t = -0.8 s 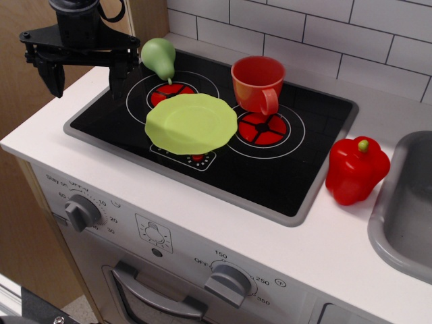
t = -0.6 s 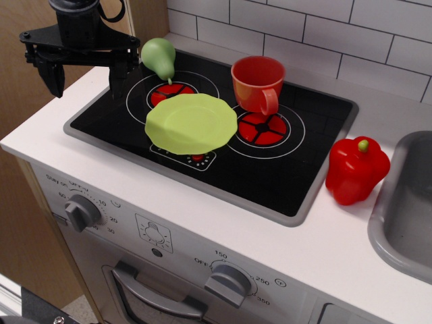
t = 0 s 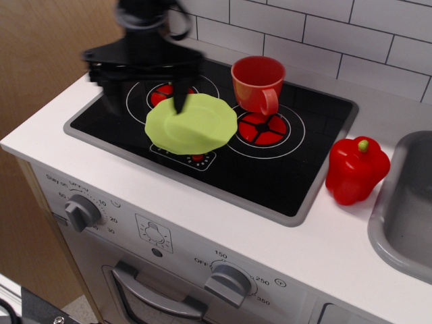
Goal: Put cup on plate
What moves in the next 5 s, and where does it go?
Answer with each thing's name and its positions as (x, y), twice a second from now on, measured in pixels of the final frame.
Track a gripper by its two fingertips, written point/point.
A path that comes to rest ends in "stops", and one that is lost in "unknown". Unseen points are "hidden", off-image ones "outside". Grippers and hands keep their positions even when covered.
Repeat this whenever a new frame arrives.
red cup: (258, 85) (258, 85) (258, 85) (258, 85) (258, 85) (261, 83) (244, 69) (211, 71) (183, 91) (180, 104) (180, 105)
black gripper: (117, 113)/(179, 113) (181, 106)/(244, 103) (225, 107)/(284, 100) (247, 109)/(302, 102) (262, 118)/(302, 113) (272, 122)/(295, 119) (257, 108)/(276, 106) (221, 111)/(242, 108) (191, 130)/(214, 127) (182, 132)/(215, 125) (174, 117)/(223, 106)

